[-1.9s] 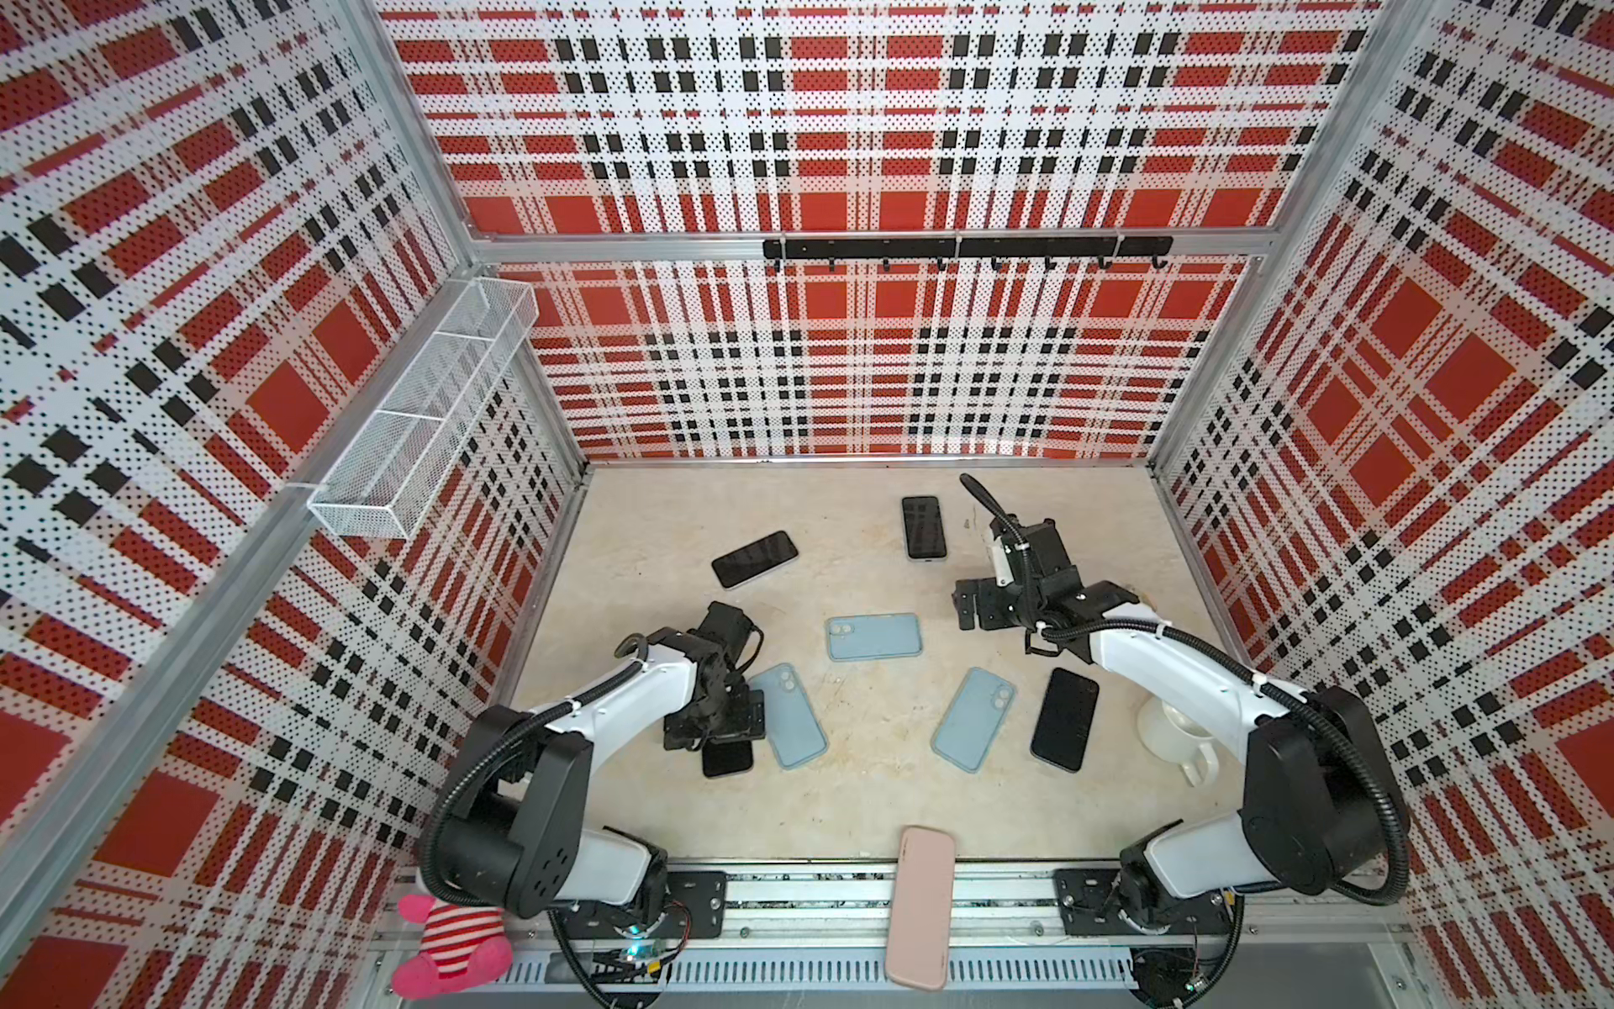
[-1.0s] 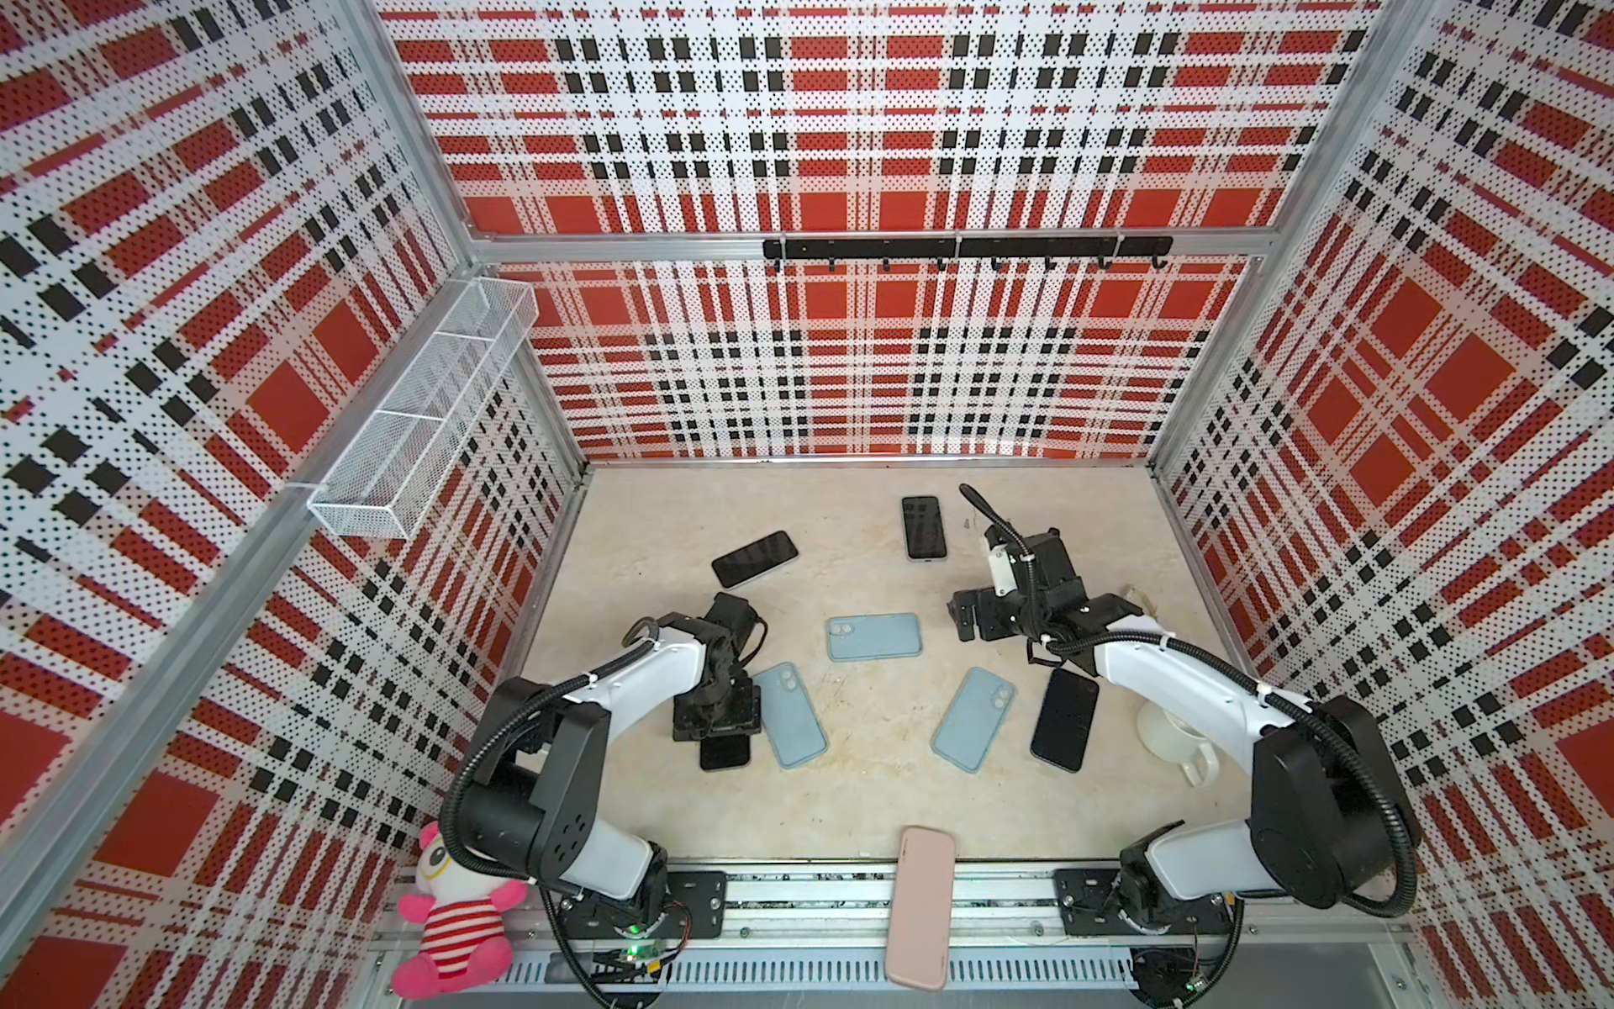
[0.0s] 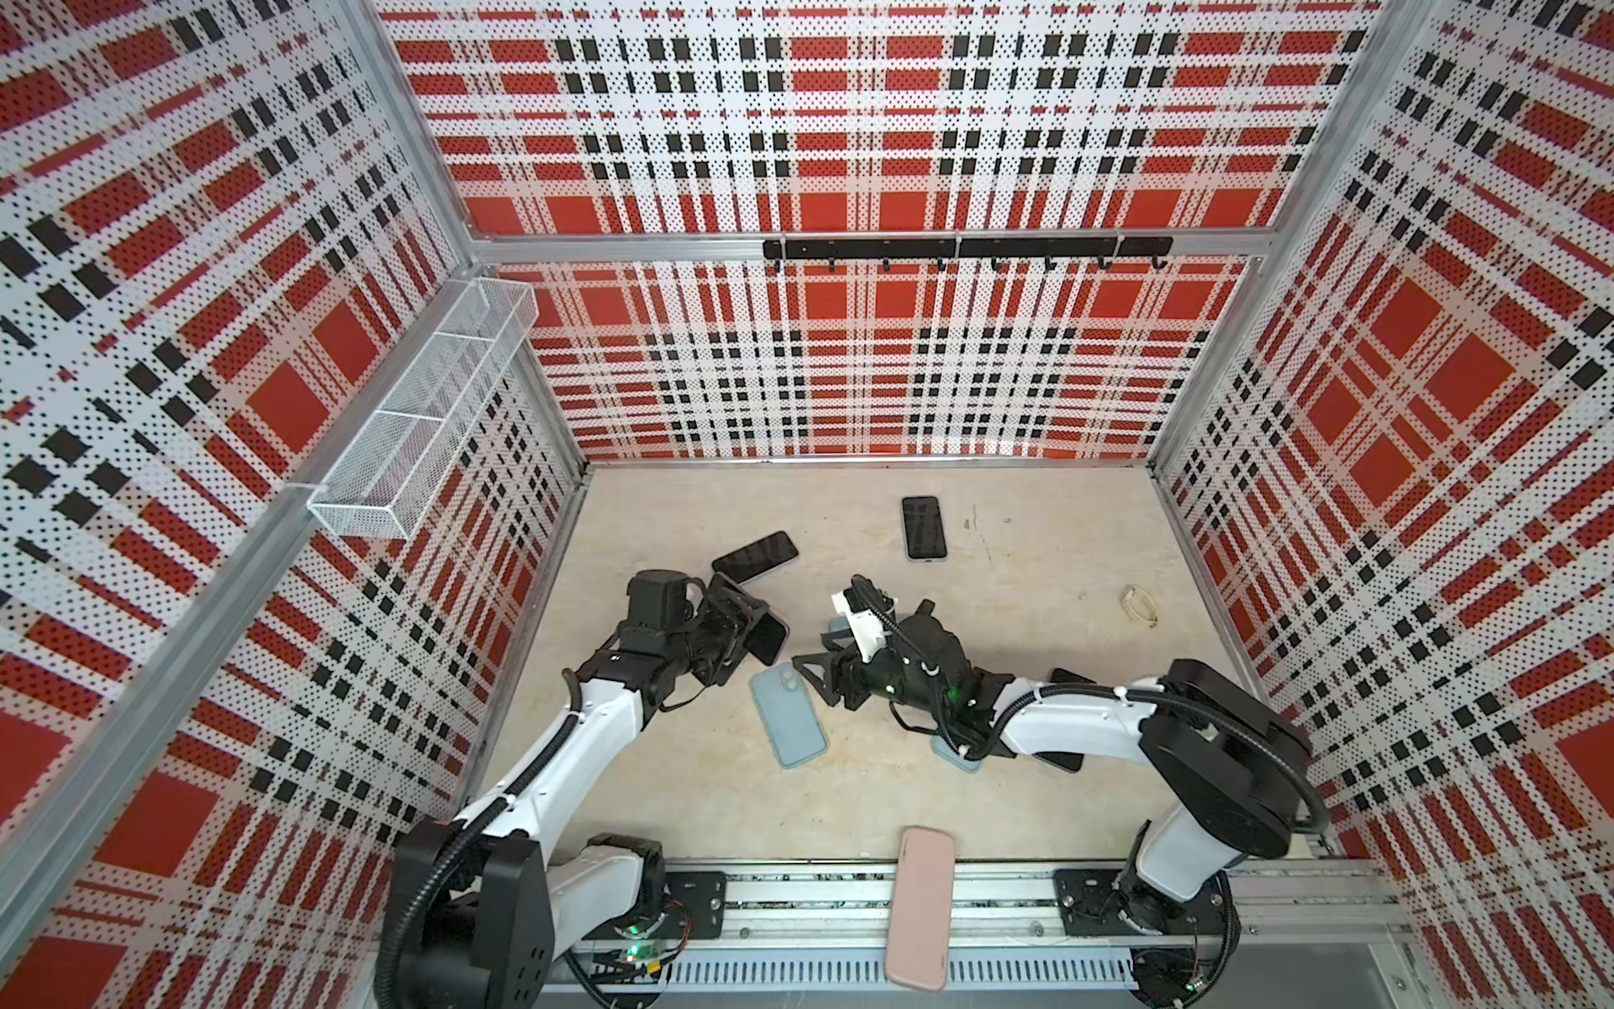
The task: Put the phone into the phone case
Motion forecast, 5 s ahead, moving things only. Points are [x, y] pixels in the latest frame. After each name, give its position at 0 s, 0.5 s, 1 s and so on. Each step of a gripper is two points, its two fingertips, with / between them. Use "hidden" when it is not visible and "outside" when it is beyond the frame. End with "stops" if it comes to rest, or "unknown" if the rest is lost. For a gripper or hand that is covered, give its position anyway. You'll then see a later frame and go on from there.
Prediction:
black phone: [746, 626] [751, 621] [751, 618] [762, 613] [882, 603] [972, 598] [942, 610] [916, 621] [906, 622] [895, 621] [889, 622]
left gripper: [736, 648]/[764, 613] [741, 641]/[759, 608] [739, 638]/[757, 605] [716, 600]/[741, 555] [771, 591]/[782, 555] [817, 589]/[818, 562] [830, 619]/[833, 596] [840, 643]/[845, 623] stops
right gripper: [794, 658]/[830, 701] [769, 638]/[792, 668] [764, 638]/[792, 666] [789, 626]/[799, 643] [907, 606]/[913, 626] [996, 592]/[999, 614] [971, 598]/[975, 618] [949, 603]/[954, 621] [940, 606]/[947, 624] [931, 606]/[938, 624] [922, 610]/[930, 627]

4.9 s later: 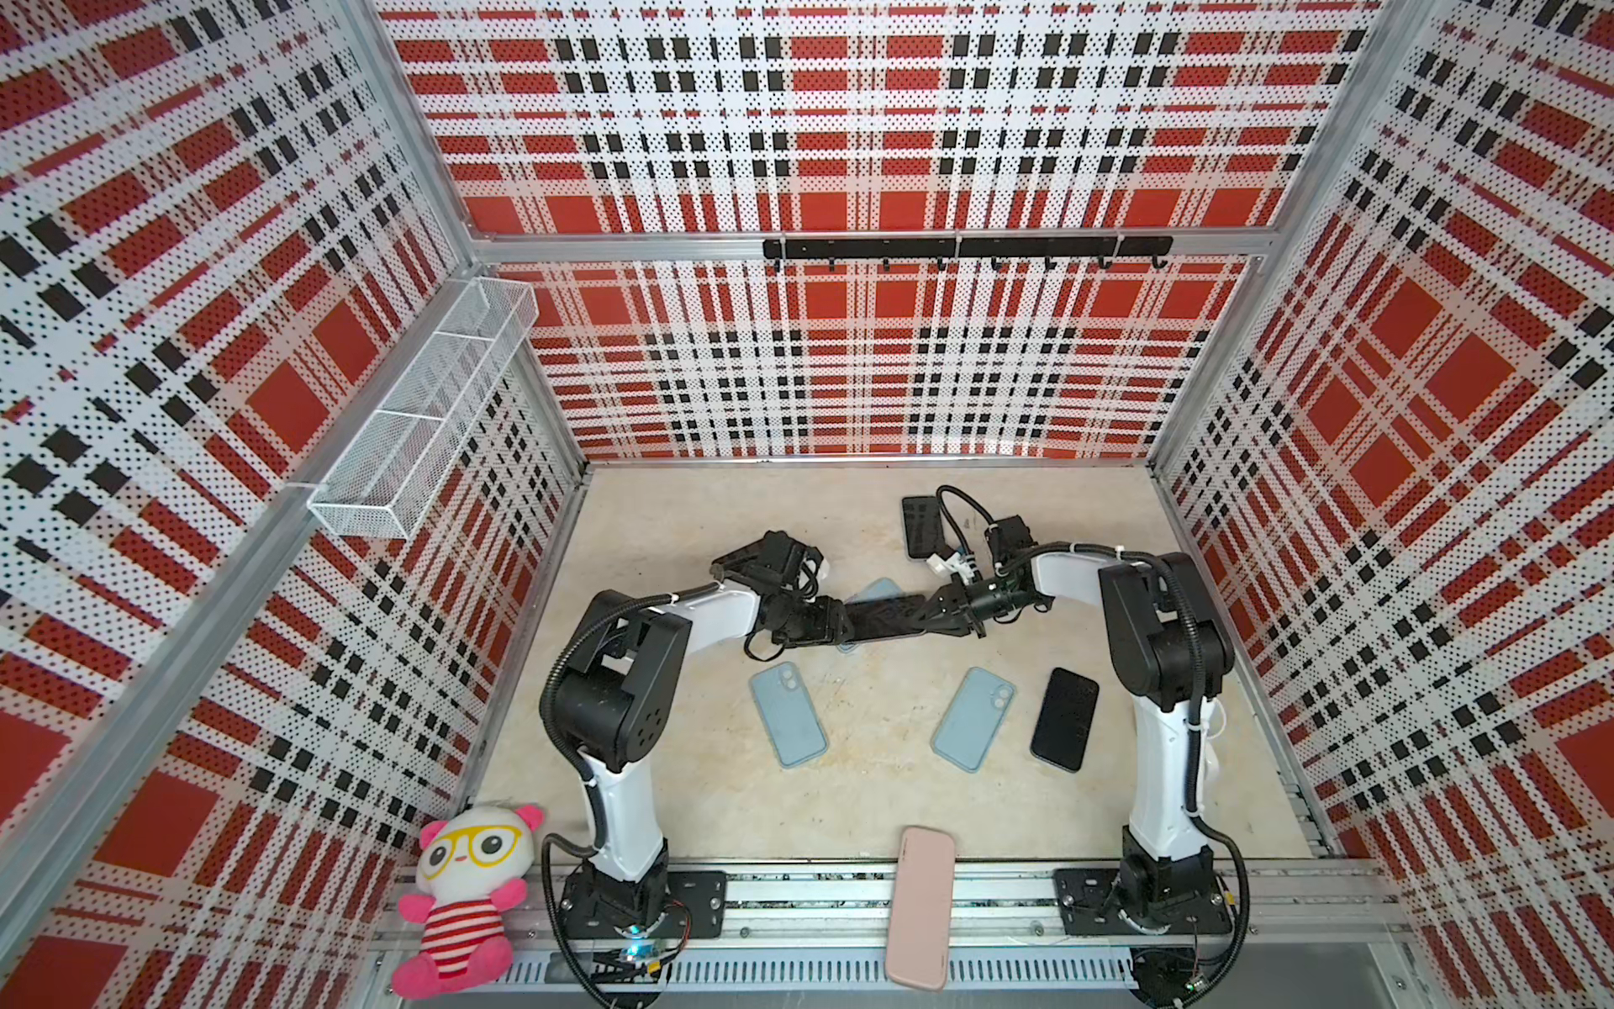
black phone: [890, 618] [886, 636] [885, 649] stops
light blue phone case: [870, 613] [876, 634] [880, 649] stops
right gripper: [923, 605]/[931, 623] [920, 627]/[928, 644] [920, 642]/[927, 659] [927, 644]/[932, 662] [929, 644]/[935, 661] [923, 641]/[931, 658] [920, 641]/[928, 658] [918, 638]/[925, 656] [918, 635]/[929, 654] [921, 624]/[939, 644] [930, 602]/[960, 620]

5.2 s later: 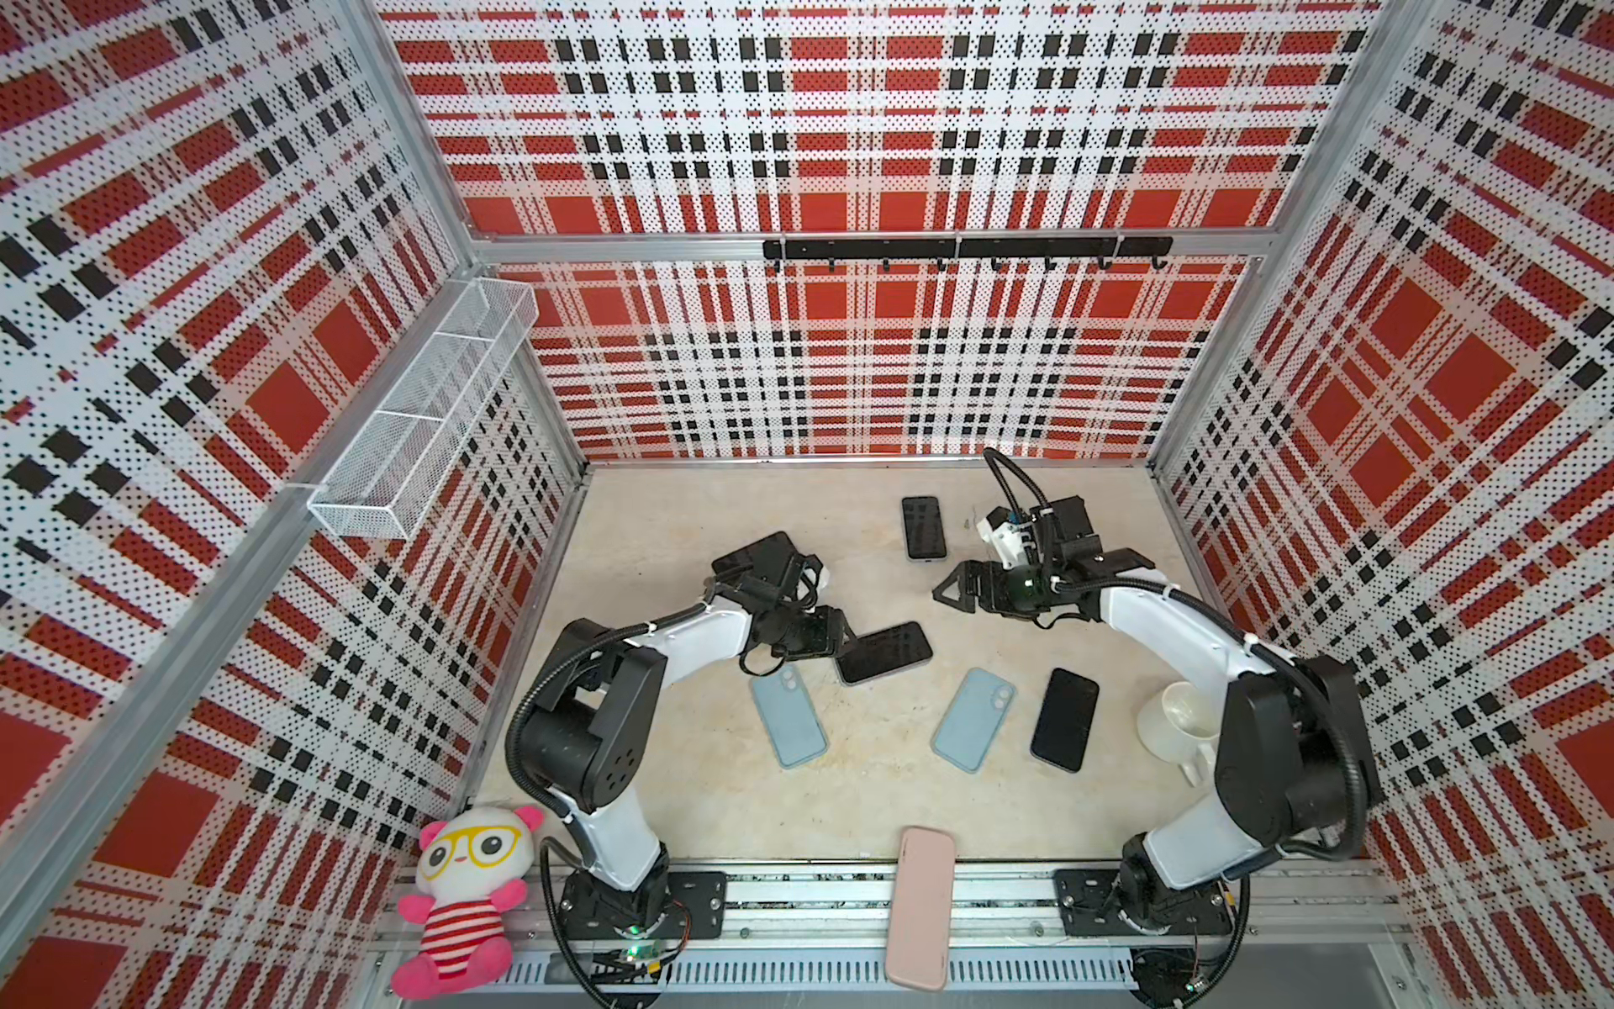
left gripper: [837, 653]/[852, 633] [841, 674]/[854, 656] [836, 675]/[849, 657] [830, 665]/[843, 647] [832, 656]/[845, 641] [830, 656]/[843, 640] [817, 656]/[832, 636] [809, 666]/[822, 646] [815, 666]/[828, 646] [820, 668]/[835, 651] [822, 676]/[837, 656]
right gripper: [933, 593]/[968, 610] [928, 622]/[955, 639] [925, 631]/[940, 651] [926, 632]/[938, 652] [928, 639]/[936, 662] [925, 640]/[933, 664] [904, 632]/[912, 653] [890, 629]/[902, 647] [893, 629]/[903, 649] [898, 638]/[903, 658] [898, 648]/[905, 666]

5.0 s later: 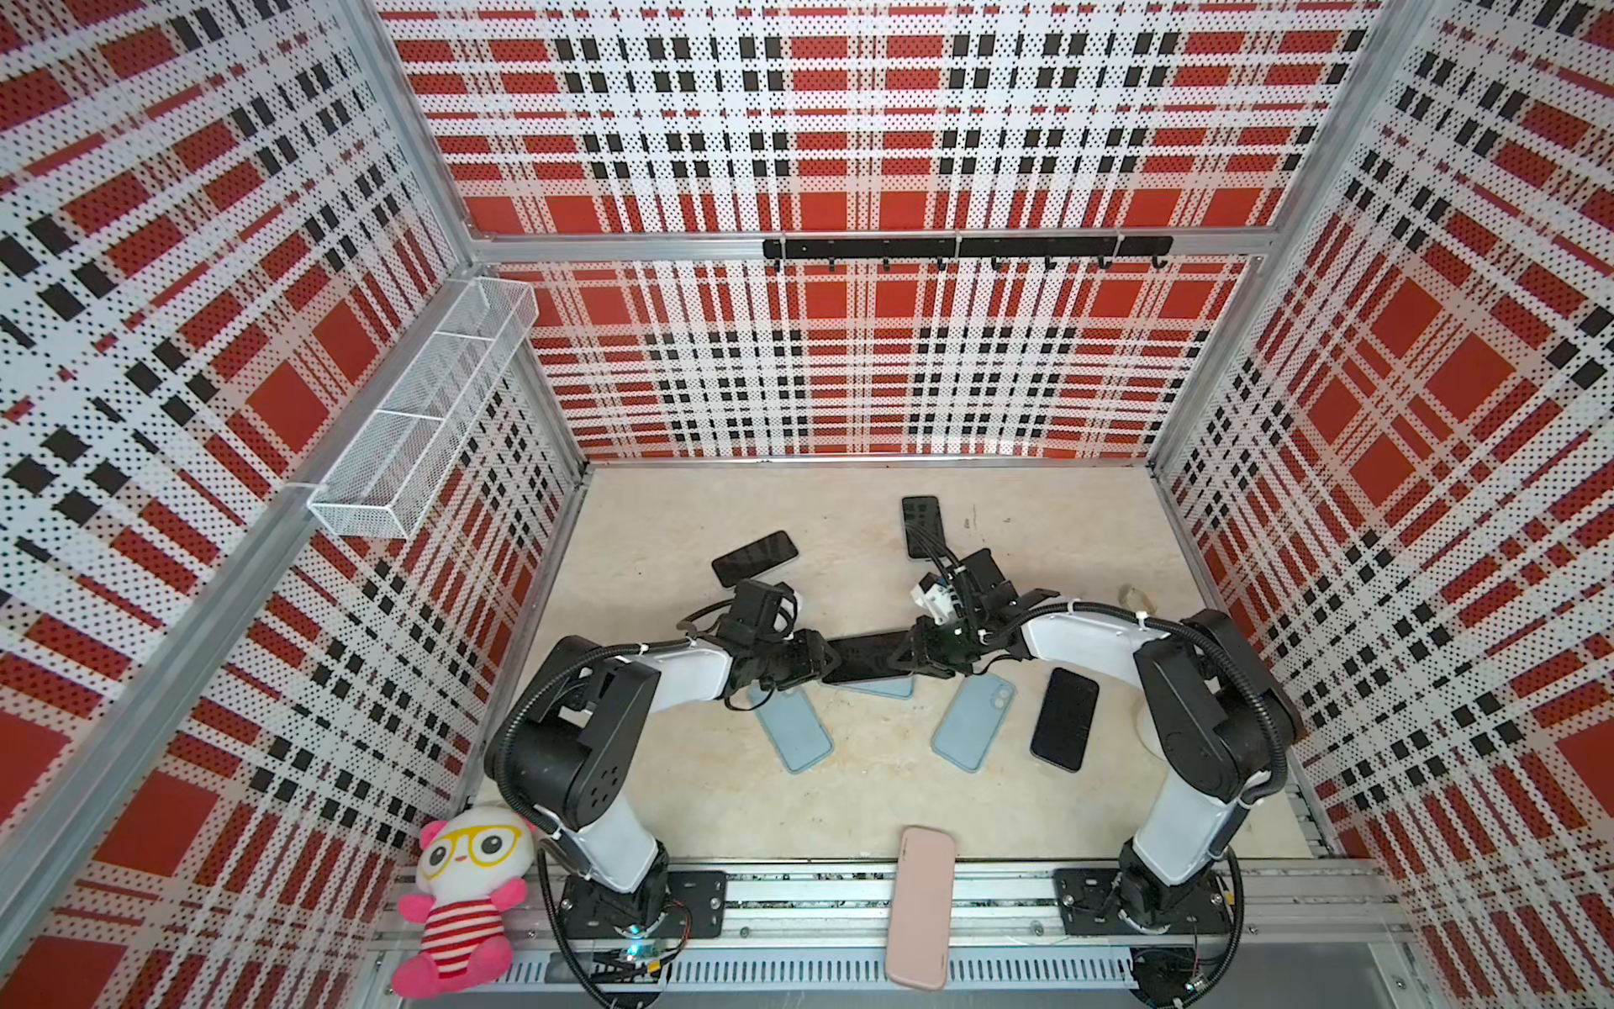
black phone: [868, 656] [870, 656] [889, 634] [912, 625] [900, 646] [894, 654] [881, 655] stops
right gripper: [898, 648]/[905, 666] [895, 648]/[903, 668] [919, 629]/[925, 648] [944, 622]/[949, 639] [930, 641]/[935, 658] [921, 646]/[927, 664] [909, 648]/[916, 665] [911, 648]/[918, 666] [925, 646]/[933, 666] stops

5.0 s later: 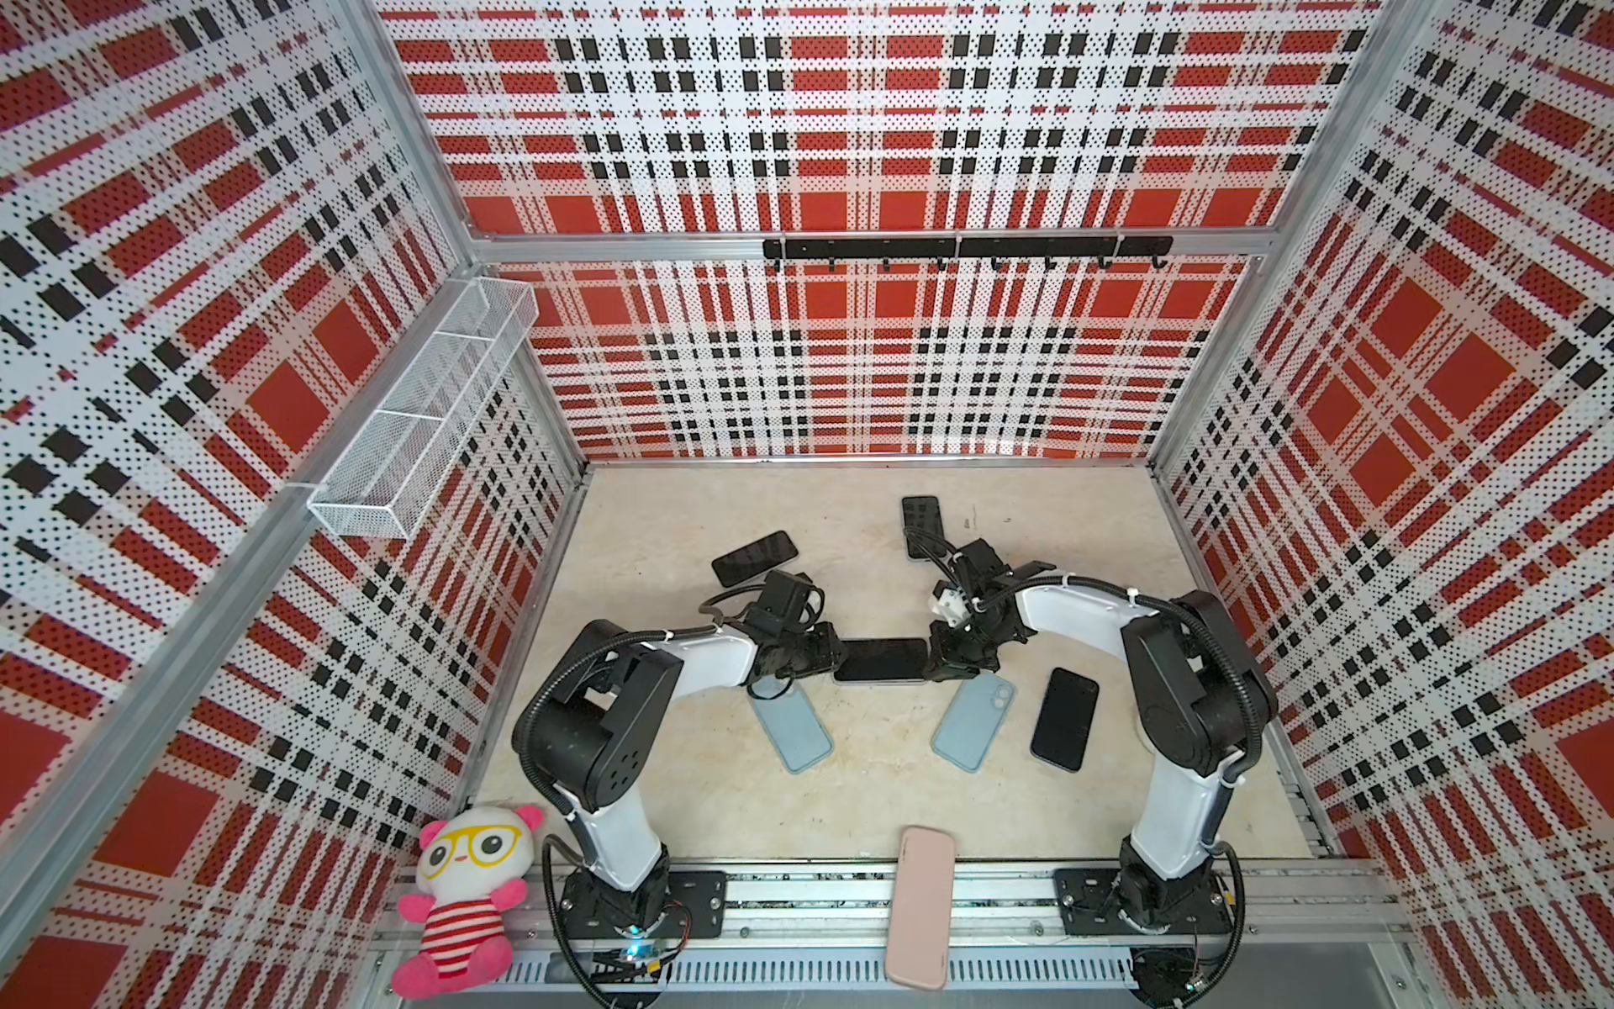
right gripper: [928, 653]/[933, 676] [925, 653]/[931, 676] [925, 650]/[930, 674] [920, 648]/[925, 674] [910, 648]/[915, 674] [903, 648]/[908, 674] [903, 648]/[910, 676] [925, 628]/[933, 648] [918, 631]/[928, 653] [937, 610]/[945, 639] [927, 609]/[934, 636]

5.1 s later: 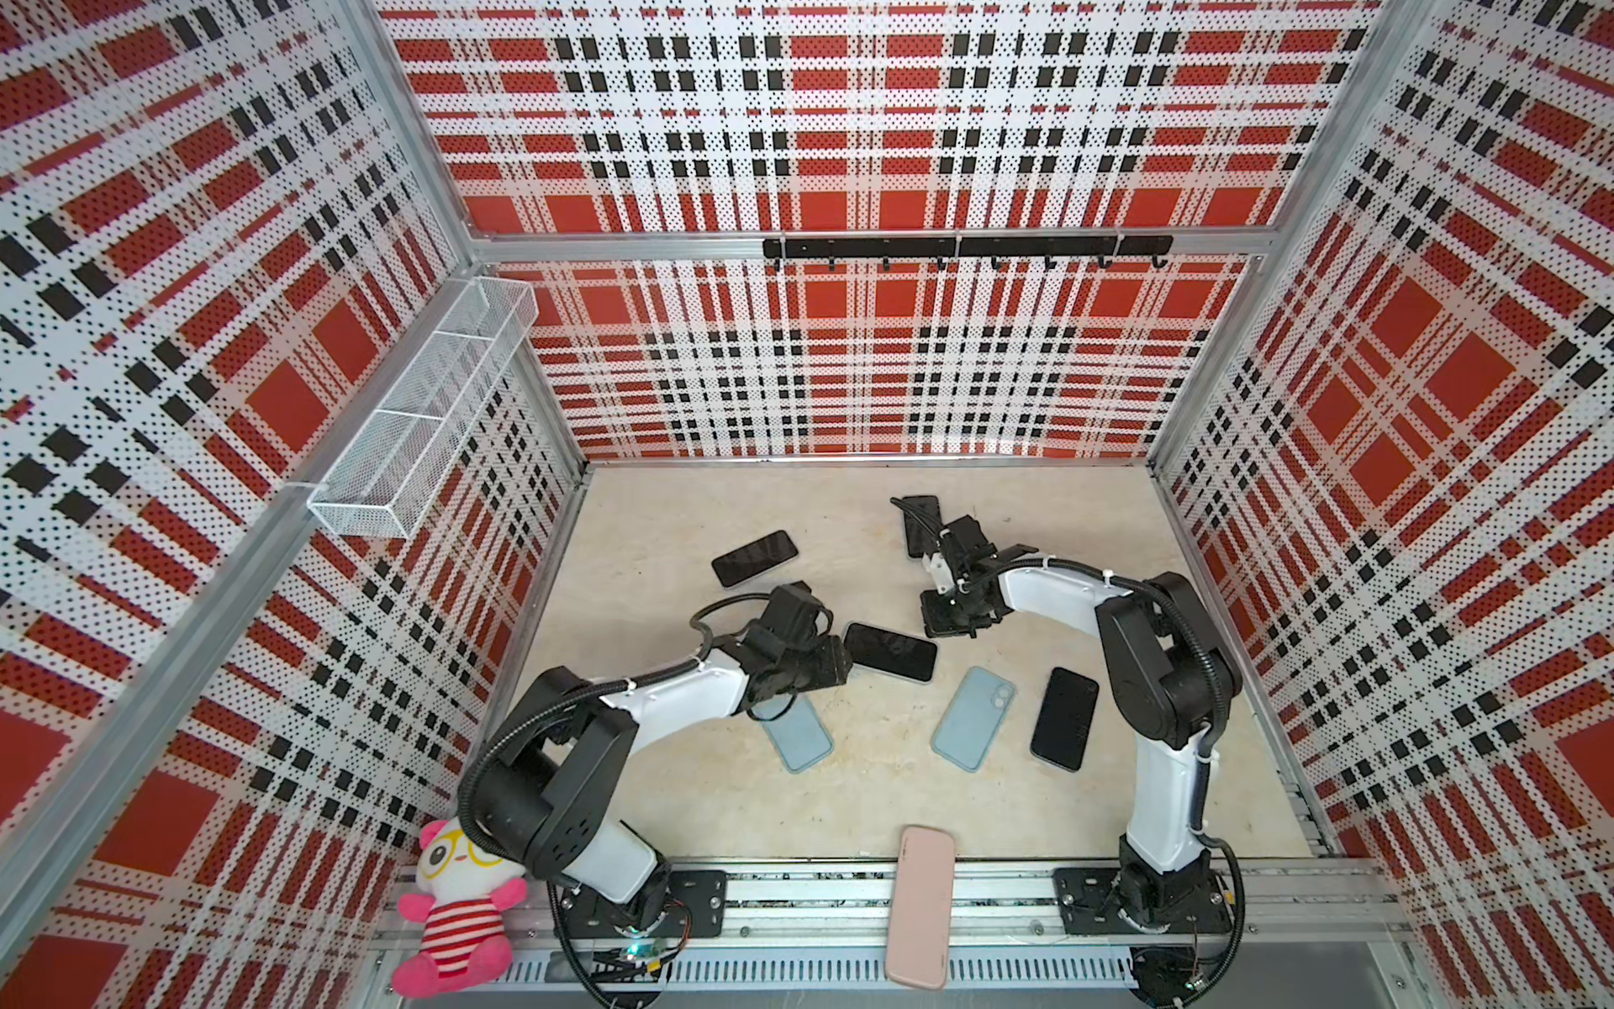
black phone: [890, 651] [889, 652] [889, 654] [888, 656] [895, 663] [888, 646] [874, 546] [873, 527] stops
light blue phone case: [890, 653] [889, 655] [889, 657] [888, 658] [895, 666] [888, 648] [874, 548] [873, 530] stops
left gripper: [840, 684]/[850, 661] [847, 685]/[868, 674] [855, 687]/[887, 686] [863, 689]/[905, 699] [873, 694]/[920, 701] [860, 668]/[910, 668] [852, 573]/[899, 571] [852, 547]/[905, 546] [851, 541]/[912, 537] [845, 529]/[888, 520] [835, 585]/[840, 542]
right gripper: [923, 610]/[931, 636] [947, 598]/[958, 626] [972, 585]/[986, 615] [996, 573]/[1014, 605] [999, 578]/[1019, 610] [999, 573]/[1019, 605] [991, 568]/[1011, 603] [993, 569]/[1013, 602] [1000, 568]/[1019, 603] [1006, 594]/[1018, 630] [976, 658]/[976, 696]

